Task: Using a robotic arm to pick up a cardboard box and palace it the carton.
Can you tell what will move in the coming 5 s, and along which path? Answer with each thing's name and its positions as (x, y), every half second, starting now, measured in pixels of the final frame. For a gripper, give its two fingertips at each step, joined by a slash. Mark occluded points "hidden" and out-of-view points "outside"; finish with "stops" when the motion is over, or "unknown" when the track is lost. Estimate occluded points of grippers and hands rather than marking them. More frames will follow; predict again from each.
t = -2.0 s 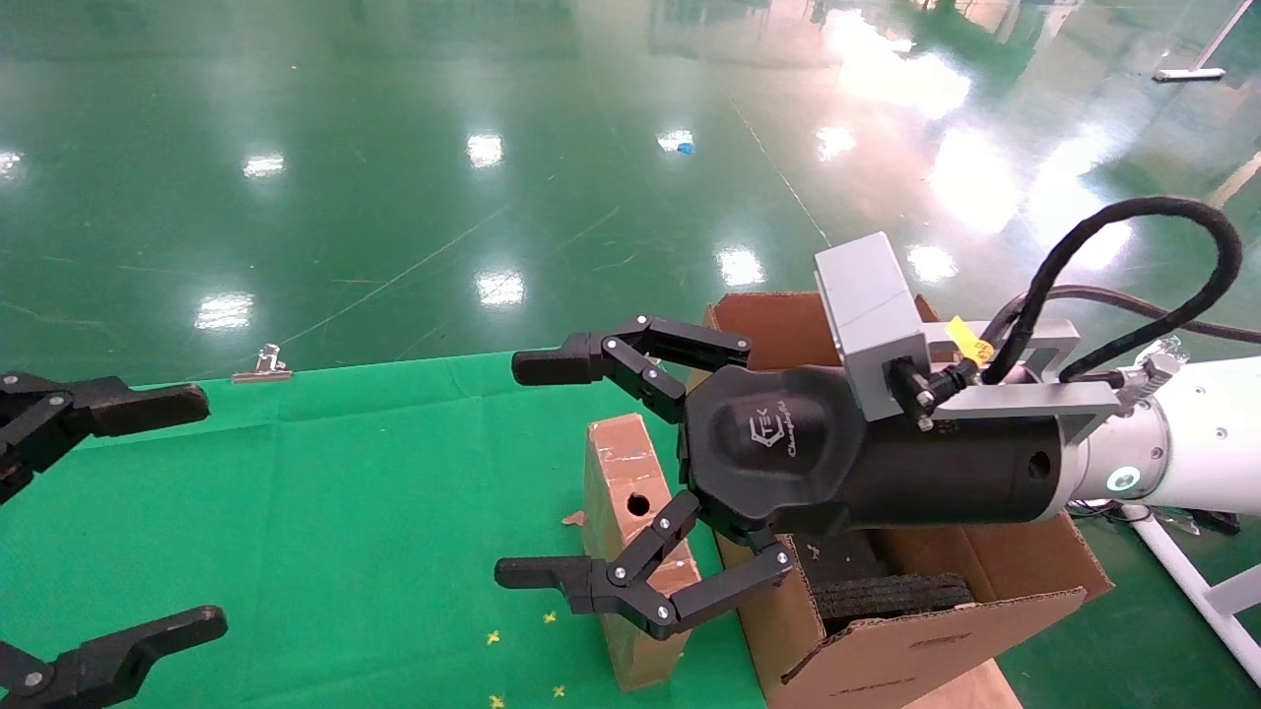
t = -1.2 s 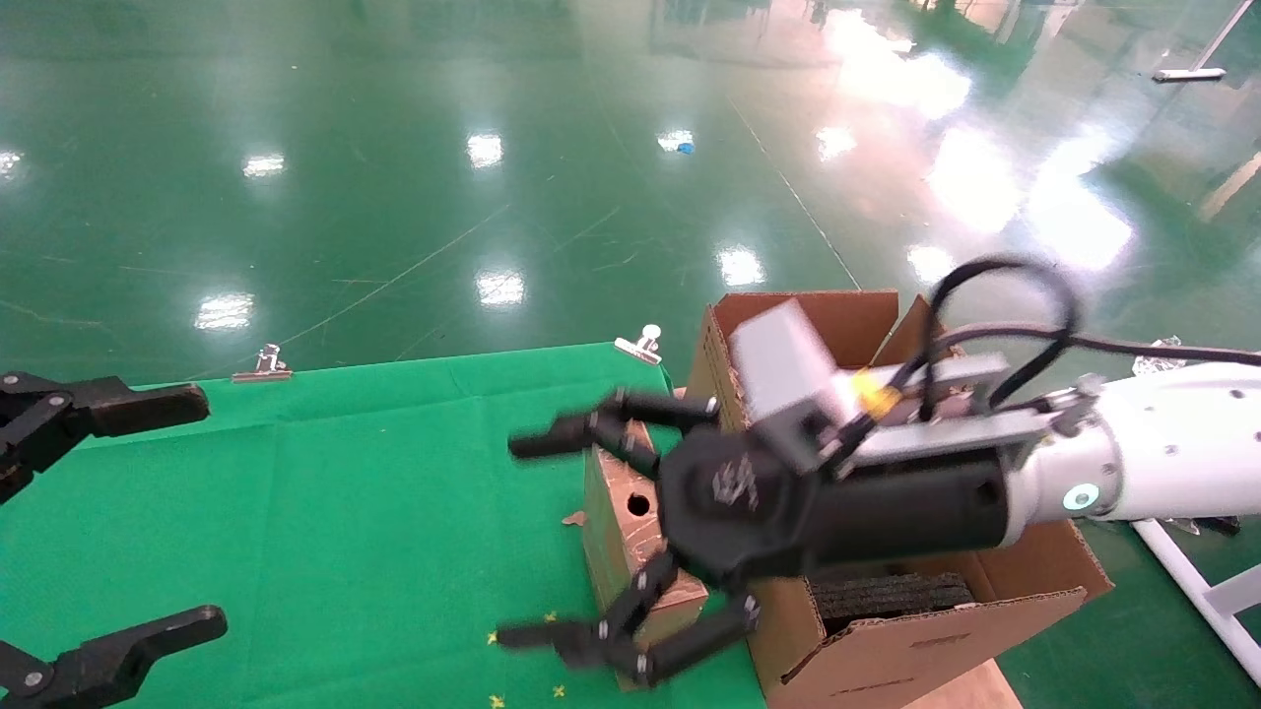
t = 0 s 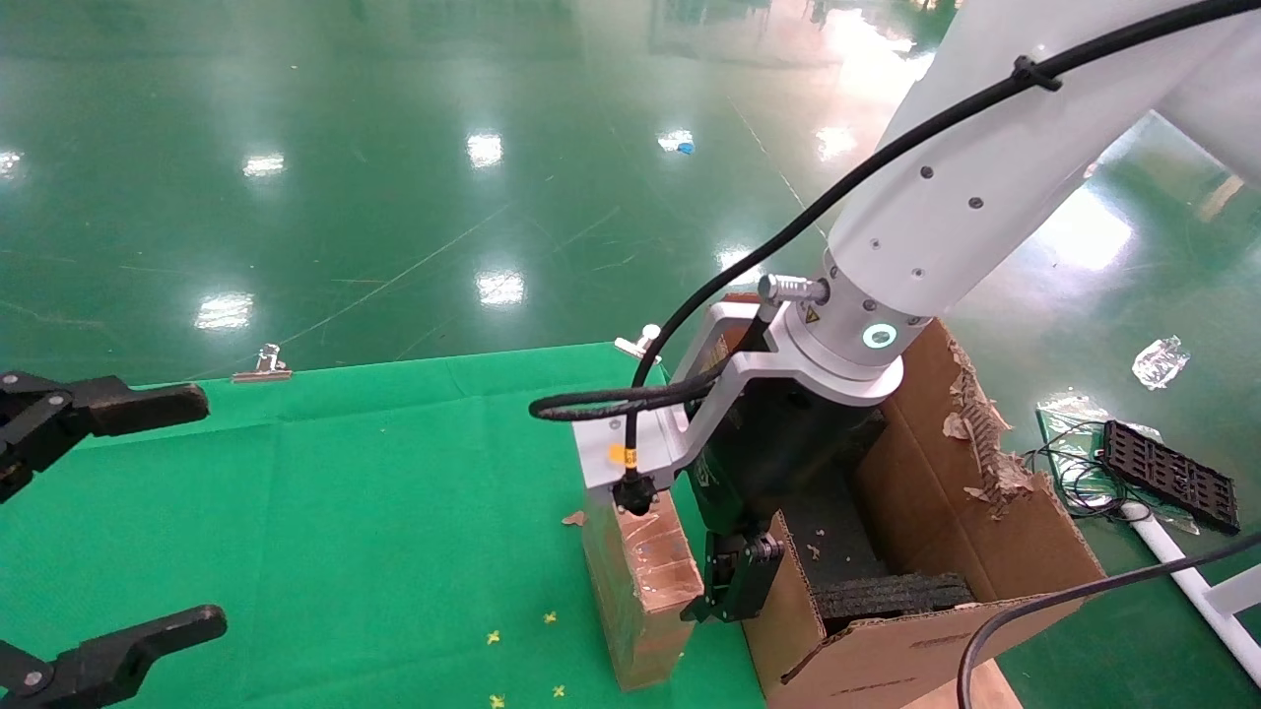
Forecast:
small taped cardboard box: (640, 553) (640, 553) (640, 553) (645, 553) (658, 549) (760, 467) (862, 385) (964, 303) (955, 364) (946, 425) (938, 486)
robot's left gripper: outside/(45, 498) outside/(45, 498) outside/(45, 498) outside/(45, 498) (64, 706)/(56, 505) (95, 654)/(87, 530) (109, 603)/(107, 566) (110, 590)/(109, 579) (110, 597)/(108, 572) (102, 635)/(96, 542) (73, 693)/(65, 510)
robot's right gripper: (674, 608)/(649, 508) (648, 546)/(684, 479) (617, 538)/(668, 489) (626, 560)/(674, 507) (644, 573)/(684, 525) (646, 527)/(668, 502) (771, 251)/(784, 242) (951, 309)/(965, 306) (980, 407)/(995, 405) (977, 458)/(991, 456) (945, 494)/(957, 492)

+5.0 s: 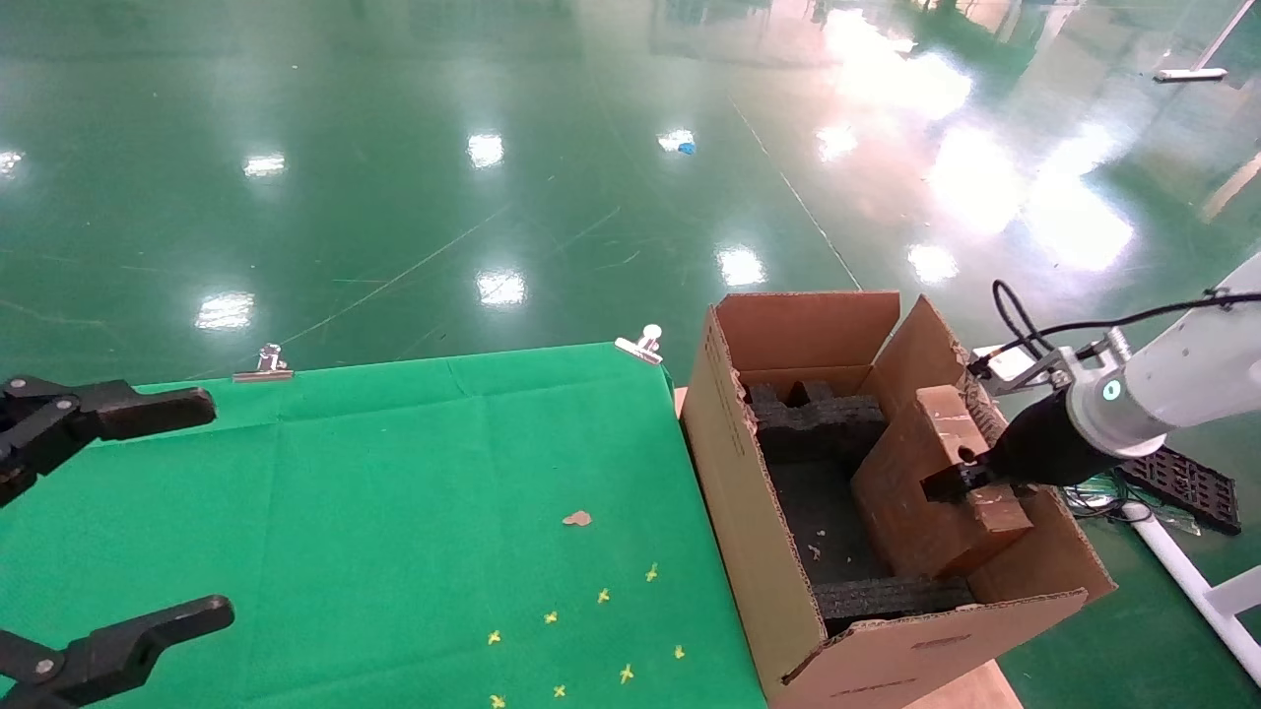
small taped cardboard box: (938, 486) (924, 492) (928, 492) (901, 521) (883, 536) stops
robot's left gripper: (73, 693)/(65, 510) outside/(47, 499) stops
robot's right gripper: (945, 494)/(957, 492) (932, 511)/(942, 508) (936, 507)/(955, 502) (917, 443)/(957, 431) (927, 249)/(984, 221) (853, 217)/(906, 176) (706, 289)/(745, 236) (600, 372)/(629, 295) (537, 489)/(552, 366) (526, 590)/(530, 423) (525, 581)/(530, 418)

